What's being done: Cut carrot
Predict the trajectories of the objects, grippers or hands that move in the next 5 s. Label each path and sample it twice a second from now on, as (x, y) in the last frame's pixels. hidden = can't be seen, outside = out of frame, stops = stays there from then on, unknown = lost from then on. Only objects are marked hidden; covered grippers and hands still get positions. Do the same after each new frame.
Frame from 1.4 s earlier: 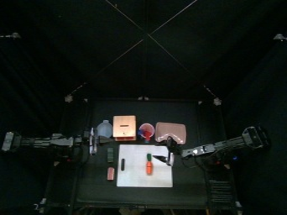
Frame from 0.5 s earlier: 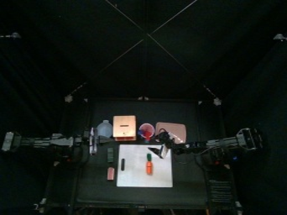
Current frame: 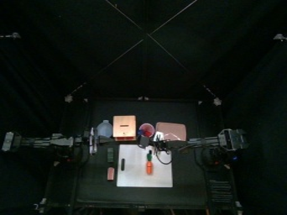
red plastic knife: (147, 135) (147, 135) (146, 134) (146, 134) (147, 135) (149, 135) (148, 141) (148, 144) stops
blue plastic utensil: (142, 133) (143, 132) (145, 131) (146, 132) (147, 134) stops
robot's left gripper: (109, 141) (109, 141) (109, 142) (109, 142) (109, 141) (109, 141) (113, 142) (127, 146) (134, 147) stops
robot's right gripper: (151, 145) (146, 140) (147, 137) (147, 136) (152, 130) (154, 129) (156, 139) (160, 143) stops

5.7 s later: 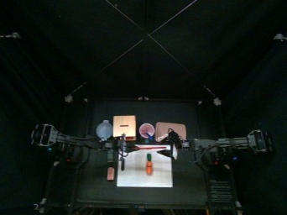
red plastic knife: (149, 148) (150, 150) (149, 149) (151, 153) (153, 160) (154, 165) (153, 166) (153, 166) (152, 166) stops
robot's left gripper: (135, 150) (134, 152) (134, 152) (135, 154) (137, 162) (140, 169) stops
robot's right gripper: (161, 147) (161, 147) (161, 148) (162, 153) (165, 162) (166, 168) (166, 168) (166, 168) (165, 169) stops

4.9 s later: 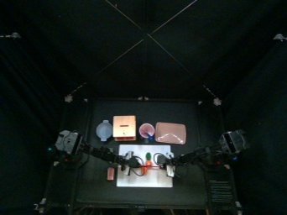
red plastic knife: (151, 167) (150, 166) (150, 166) (150, 165) (152, 164) (154, 163) (164, 159) (172, 157) (174, 157) (171, 158) (173, 161)
robot's left gripper: (138, 169) (138, 169) (137, 168) (136, 168) (136, 163) (135, 163) (134, 161) (134, 161) stops
robot's right gripper: (163, 169) (163, 169) (162, 169) (162, 168) (164, 165) (165, 164) (172, 161) (181, 161) (179, 164) (175, 167) (171, 164)

